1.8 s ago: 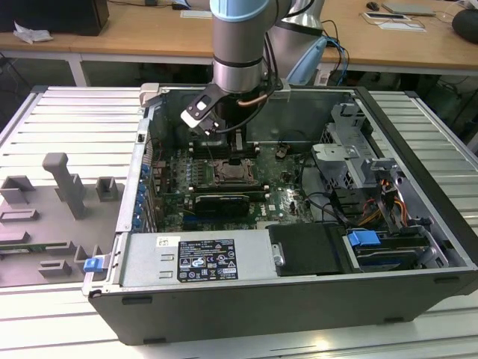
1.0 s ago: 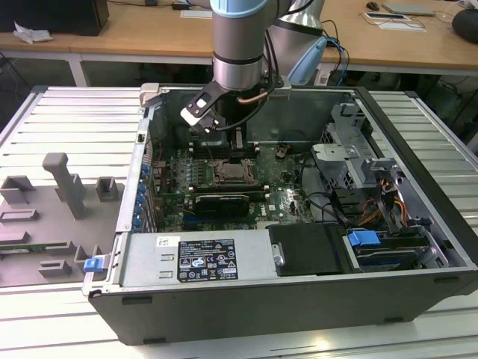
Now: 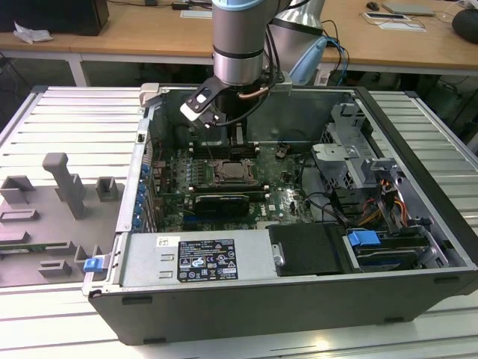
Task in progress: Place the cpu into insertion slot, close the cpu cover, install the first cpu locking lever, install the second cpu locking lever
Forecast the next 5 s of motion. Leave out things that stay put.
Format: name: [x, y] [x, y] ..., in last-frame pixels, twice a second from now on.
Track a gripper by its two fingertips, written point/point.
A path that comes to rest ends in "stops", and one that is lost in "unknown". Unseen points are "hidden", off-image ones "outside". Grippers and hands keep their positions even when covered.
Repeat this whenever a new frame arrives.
gripper: [235, 161]/[235, 161] [235, 160]/[235, 160] [235, 159]/[235, 159] [235, 158]/[235, 158] [235, 158]/[235, 157] [236, 155]/[235, 155] [236, 153]/[236, 153] [236, 148]/[236, 148] [237, 144]/[236, 144] [237, 139]/[237, 139] [237, 139]/[237, 139]

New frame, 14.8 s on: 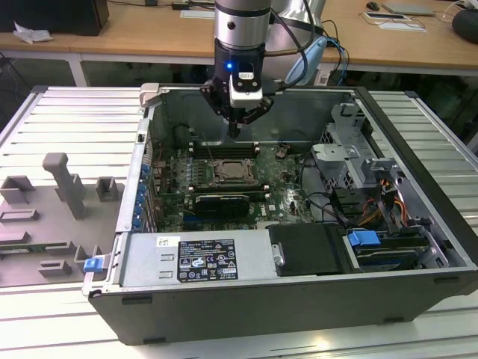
gripper: [234, 137]/[234, 137] [234, 137]/[234, 137] [233, 137]/[233, 137] [233, 137]/[233, 137] [233, 137]/[233, 137] [233, 137]/[232, 137] [232, 138]/[232, 138] [232, 138]/[232, 138] [231, 138]/[230, 138] [225, 138]/[225, 138] [221, 140]/[220, 140]

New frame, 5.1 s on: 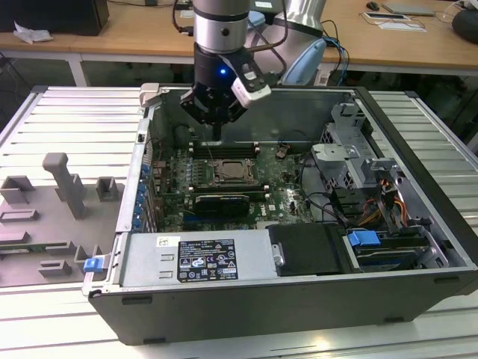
metal cpu locking lever: [208, 148] [208, 148] [208, 148] [208, 148] [208, 148] [208, 148] [213, 149] [218, 151] [224, 153] [229, 154] [229, 154]
gripper: [216, 140]/[216, 140] [207, 143]/[207, 143] [205, 145]/[204, 145] [200, 146]/[200, 146] [198, 147]/[198, 147] [198, 145]/[198, 145] [198, 143]/[198, 143] [202, 143]/[202, 143] [220, 143]/[220, 144] [224, 142]/[224, 142] [226, 145]/[226, 145]

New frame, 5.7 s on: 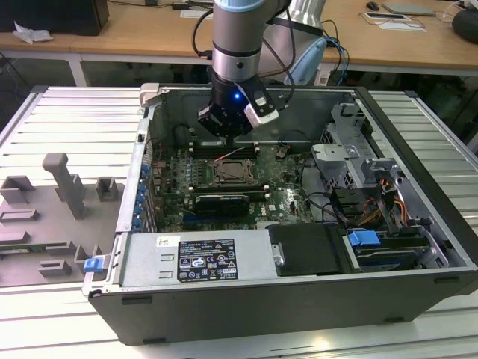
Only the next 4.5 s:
gripper: [229, 149]/[228, 149] [230, 149]/[230, 149] [232, 150]/[231, 150] [234, 151]/[233, 151] [234, 151]/[234, 151] [235, 152]/[235, 152] [237, 153]/[237, 153] [238, 155]/[238, 155] stops

